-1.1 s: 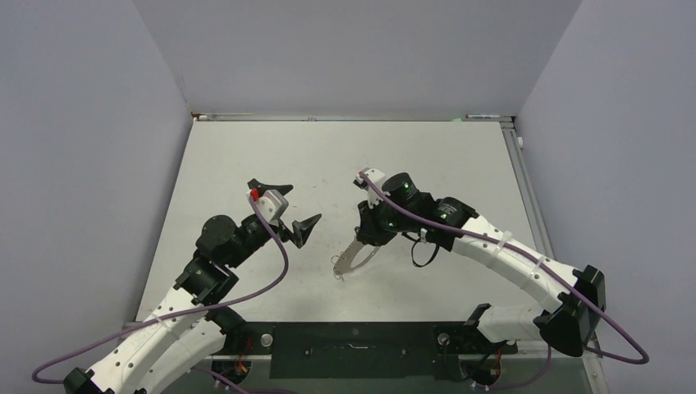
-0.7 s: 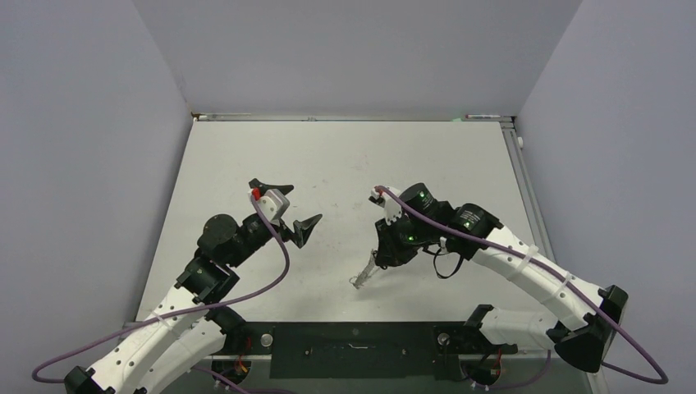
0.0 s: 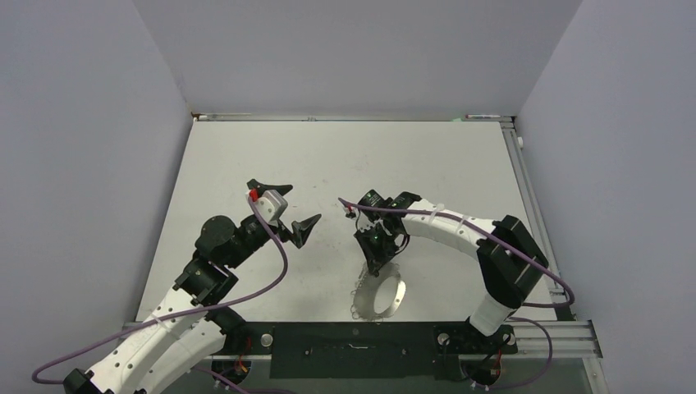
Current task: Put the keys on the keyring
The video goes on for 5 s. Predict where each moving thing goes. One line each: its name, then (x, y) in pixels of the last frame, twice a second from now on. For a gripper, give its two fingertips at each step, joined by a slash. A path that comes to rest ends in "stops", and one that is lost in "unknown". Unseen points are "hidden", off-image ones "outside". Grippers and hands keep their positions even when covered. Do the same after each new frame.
metal ring plate with small keyrings: (380, 292) (377, 292) (377, 292) (377, 292) (377, 292) (377, 292) (376, 292) (375, 291) (371, 286) (365, 274) (364, 272)
black-headed key: hidden hidden (355, 263) (355, 263) hidden hidden hidden hidden hidden hidden (343, 249)
robot's right gripper: (371, 271)/(373, 270) (354, 265)/(360, 263) (345, 251)/(356, 247) (359, 266)/(376, 260) (362, 267)/(372, 263) (363, 262)/(366, 261) (347, 257)/(365, 244) (351, 275)/(370, 268) (358, 271)/(378, 267) (351, 258)/(370, 251) (358, 228)/(386, 220)

